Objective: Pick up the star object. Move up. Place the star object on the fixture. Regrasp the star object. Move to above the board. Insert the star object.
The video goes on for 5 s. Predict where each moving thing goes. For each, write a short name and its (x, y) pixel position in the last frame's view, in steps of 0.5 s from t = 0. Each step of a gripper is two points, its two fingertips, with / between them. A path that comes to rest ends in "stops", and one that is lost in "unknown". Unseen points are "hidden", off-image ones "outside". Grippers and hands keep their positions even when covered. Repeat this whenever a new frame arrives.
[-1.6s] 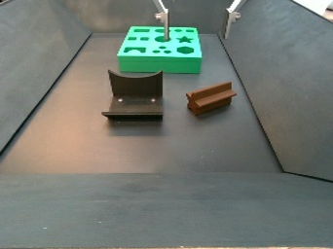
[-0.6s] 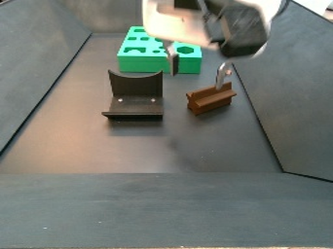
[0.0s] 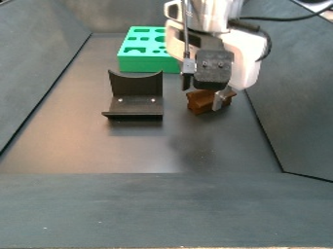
brown star peg: (211, 98) (211, 99) (212, 100) (213, 101) (214, 97) (216, 82) (222, 62) (228, 34) (219, 3) hidden hidden
gripper: (185, 90)/(213, 107) (199, 98)/(224, 115) (204, 102)/(215, 110) (207, 102)/(218, 110) (207, 100)/(218, 108) (210, 84)/(222, 92) (212, 67)/(225, 74) (217, 44)/(231, 51) (210, 12)/(226, 18) outside outside

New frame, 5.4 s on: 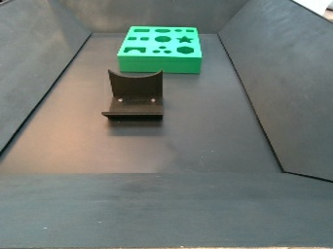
brown star peg: hidden (156, 18) (142, 22) (136, 43) (135, 66) (134, 83) (134, 87) stops
gripper: outside (144, 27)/(165, 28) (132, 32)/(153, 31) (125, 44)/(145, 43) (127, 75)/(146, 74) (126, 91)/(143, 90) (116, 91)/(153, 89) (110, 68)/(151, 67) (105, 40)/(149, 38) (108, 9)/(151, 6) (109, 10)/(152, 5)

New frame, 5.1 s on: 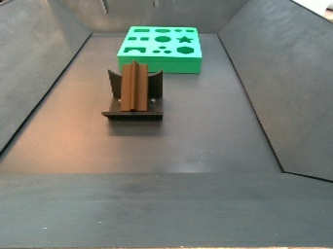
brown star peg: (134, 87) (134, 87) (134, 87) (134, 87) (134, 87) (134, 87) (135, 87) (135, 86) (135, 82) (134, 58) (132, 21)
gripper: (109, 10)/(152, 5) (108, 11)/(153, 7) (109, 10)/(154, 6) (108, 7)/(155, 5) (109, 13)/(156, 9) (116, 48)/(158, 44) (119, 74)/(157, 70) (118, 85)/(155, 82) (128, 84)/(145, 82) (126, 57)/(144, 57) (124, 16)/(146, 19)

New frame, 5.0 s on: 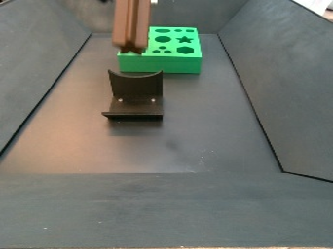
brown star peg: (132, 21) hidden hidden hidden hidden hidden hidden hidden (188, 0) (187, 3) (185, 10)
gripper: (124, 16)/(146, 19) outside outside outside outside outside outside outside outside outside outside/(193, 1)

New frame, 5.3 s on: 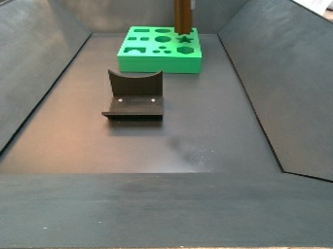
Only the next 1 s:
brown star peg: (183, 15) (185, 22) (182, 23)
gripper: (179, 7)/(190, 8) (180, 14)/(191, 15) (179, 15)/(189, 17)

